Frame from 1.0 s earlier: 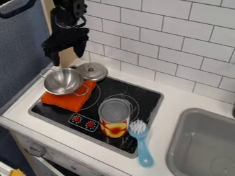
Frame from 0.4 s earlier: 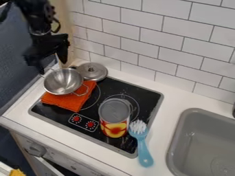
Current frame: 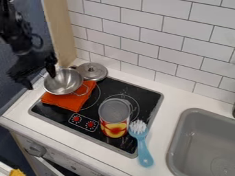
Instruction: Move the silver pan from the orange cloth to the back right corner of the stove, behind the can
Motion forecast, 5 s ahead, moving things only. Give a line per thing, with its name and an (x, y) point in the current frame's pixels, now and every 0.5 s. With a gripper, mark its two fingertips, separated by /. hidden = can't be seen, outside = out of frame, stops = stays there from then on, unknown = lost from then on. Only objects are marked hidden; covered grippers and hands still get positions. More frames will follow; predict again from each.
silver pan: (64, 82) (64, 82) (64, 82) (63, 82) (63, 83) (65, 82) (75, 71) (106, 74) (137, 78) (150, 84) (151, 88)
black robot gripper: (31, 89)/(53, 77) (30, 96)/(52, 85) (35, 103)/(58, 93) (38, 98)/(55, 91) (41, 93)/(51, 89) (46, 87)/(51, 85) (55, 76)/(61, 73) (86, 77)/(91, 74) (118, 81)/(123, 79) (132, 90)/(137, 87) (132, 97)/(139, 94)

